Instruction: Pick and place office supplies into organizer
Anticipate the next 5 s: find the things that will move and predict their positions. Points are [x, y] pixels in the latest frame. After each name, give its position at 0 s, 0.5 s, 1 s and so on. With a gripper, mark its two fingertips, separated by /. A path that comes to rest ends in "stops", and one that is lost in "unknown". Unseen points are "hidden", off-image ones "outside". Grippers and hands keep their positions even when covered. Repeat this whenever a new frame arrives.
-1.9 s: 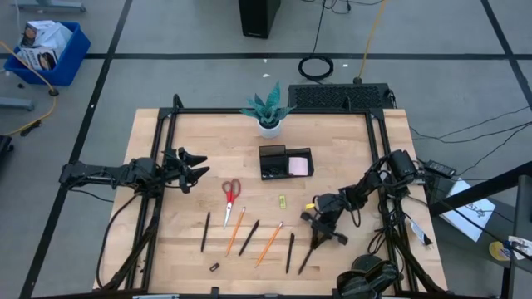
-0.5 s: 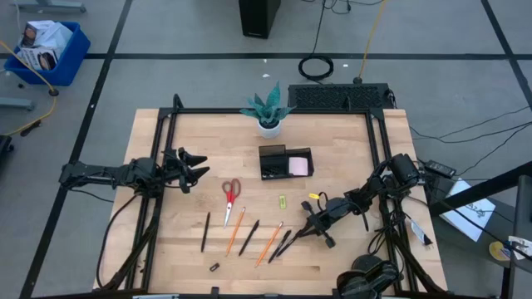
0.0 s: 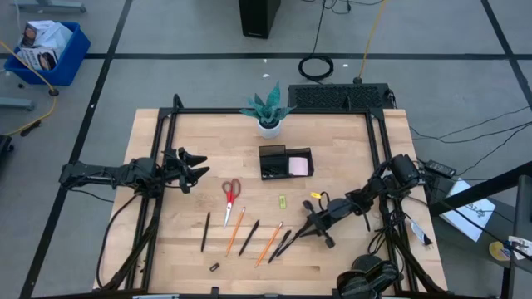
black pen: [290, 243] [290, 243] [291, 243] [288, 241] [285, 240] [281, 238] [277, 237] [274, 220] stops
orange pencil: [269, 244] [269, 244] [269, 244] [266, 241] [263, 237] stops
robot's left gripper: [208, 158]/[210, 168] [208, 158]/[210, 168] [208, 158]/[210, 168] [208, 158]/[210, 168] [208, 158]/[210, 168] [208, 158]/[210, 167] [213, 177]/[210, 182] [219, 193]/[219, 192] [233, 204]/[235, 204] [252, 217]/[257, 219] [258, 223]/[263, 225]
robot's right gripper: [298, 236]/[297, 234] [302, 237]/[297, 226] [302, 235]/[299, 230] [300, 234]/[299, 232] [298, 235]/[298, 234] [292, 232]/[292, 230] [289, 232]/[288, 230] [286, 216]/[285, 215] stops

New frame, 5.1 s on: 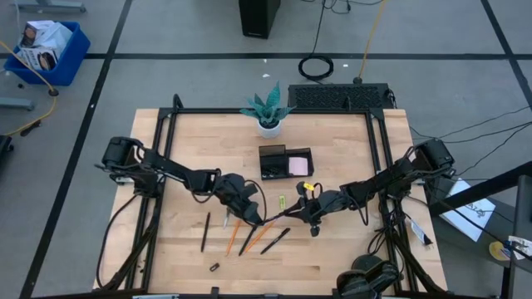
black pen: [272, 218] [272, 218] [272, 216] [273, 214] [274, 212] [278, 208] [280, 205] [280, 205] [280, 205] [282, 202] [284, 196]
robot's left gripper: [258, 223]/[264, 225] [261, 223]/[264, 224] [262, 223]/[263, 223] [262, 221]/[263, 222] [266, 218]/[266, 219] [273, 214]/[273, 216] [275, 211]/[275, 212] [275, 209]/[275, 211] [275, 210]/[275, 212] [276, 205]/[276, 209] [267, 190]/[267, 203]
robot's right gripper: [285, 214]/[284, 212] [284, 214]/[283, 212] [283, 213]/[282, 212] [282, 215]/[281, 210] [288, 220]/[285, 210] [301, 208]/[299, 198] [291, 202]/[289, 192] [284, 206]/[282, 196] [281, 204]/[280, 202] [281, 204]/[280, 201] [281, 195]/[281, 193]

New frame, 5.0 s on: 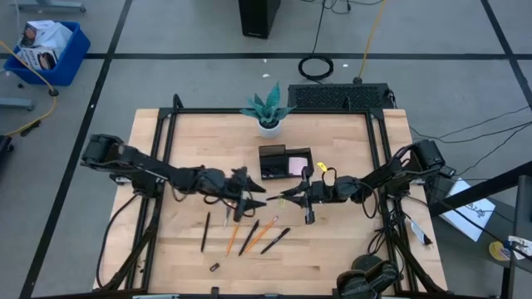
black pen: [284, 196] [279, 170] [277, 149] [276, 153] hidden hidden hidden hidden hidden hidden hidden
robot's left gripper: [267, 190]/[267, 203] [239, 164]/[239, 177] stops
robot's right gripper: [281, 195]/[281, 193] [278, 168]/[278, 166] [271, 143]/[272, 141] [274, 142]/[275, 140] [274, 144]/[275, 142] [272, 147]/[274, 143] [266, 175]/[265, 169] [284, 226]/[280, 219] [290, 228]/[286, 216] [285, 236]/[280, 225] [287, 234]/[284, 227]

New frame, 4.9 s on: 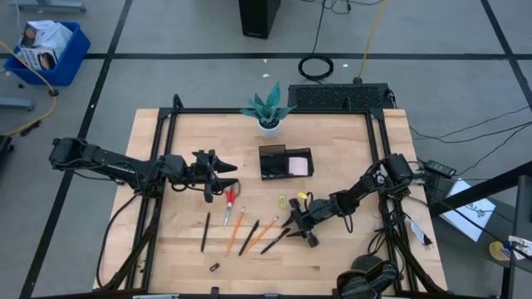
black pen: [275, 241] [274, 240] [273, 238] [269, 230] [266, 223] [264, 221] [263, 219] [263, 220] [263, 221] [263, 219] [263, 215]
robot's left gripper: [238, 168]/[238, 179] [238, 168]/[238, 179] [238, 172]/[239, 180] [241, 191]/[242, 194] [254, 210]/[257, 213] [252, 214]/[257, 218] [249, 219]/[255, 222] [253, 225]/[258, 229] [255, 227]/[256, 228] [255, 228]/[255, 229] [256, 223]/[257, 224]
robot's right gripper: [287, 235]/[283, 226] [286, 234]/[285, 232] [284, 233]/[283, 231] [281, 228]/[280, 226] [277, 219]/[276, 217] [275, 217]/[275, 214] [272, 216]/[272, 214] [273, 217]/[272, 214] [273, 219]/[272, 216] [273, 224]/[272, 220] [273, 235]/[270, 224]

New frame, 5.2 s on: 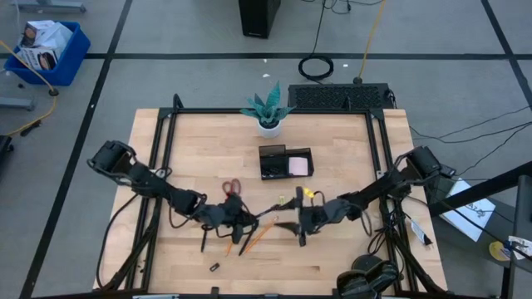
black pen: [263, 213] [267, 211] [268, 208] [269, 207] [269, 207] [269, 207] [271, 203] [274, 190] [281, 175] [280, 163] [279, 154]
robot's left gripper: [258, 220]/[258, 221] [261, 218]/[261, 220] [263, 213]/[264, 215] [263, 213]/[264, 215] [263, 213]/[264, 215] [263, 213]/[264, 216] [262, 211]/[262, 220] [251, 195]/[255, 212] [247, 171]/[253, 188] stops
robot's right gripper: [274, 223]/[273, 210] [293, 216]/[291, 201] [286, 208]/[283, 194] [278, 208]/[276, 195] [276, 202]/[275, 195] [276, 203]/[276, 201] [276, 203]/[275, 201] [278, 188]/[278, 186] [279, 171]/[279, 169] [279, 147]/[280, 145] [279, 145]/[280, 143]

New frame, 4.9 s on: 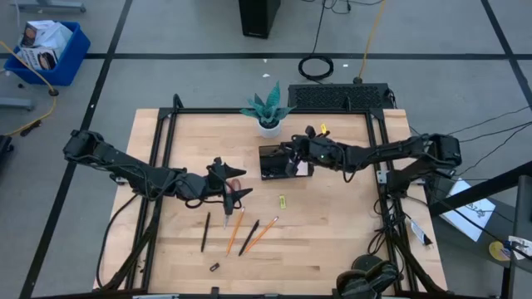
black pen: [249, 238] [249, 238] [249, 238] [249, 238] [249, 238] [249, 238] [249, 238] [249, 236] [244, 229] stops
robot's left gripper: [248, 172]/[253, 188] [248, 172]/[253, 189] [248, 175]/[253, 191] [248, 176]/[253, 192] [249, 177]/[253, 193] [249, 178]/[252, 193] [249, 178]/[252, 193] [249, 179]/[252, 193] [248, 180]/[252, 194] [248, 197]/[250, 206] [244, 211]/[247, 217]
robot's right gripper: [279, 145]/[280, 143] [278, 149]/[280, 144] [269, 169]/[270, 161] [281, 219]/[277, 211] [280, 226]/[276, 219] [275, 225]/[272, 219] [276, 222]/[273, 216] [276, 222]/[275, 220] [276, 226]/[276, 225] [277, 225]/[276, 224] [274, 216]/[274, 216]

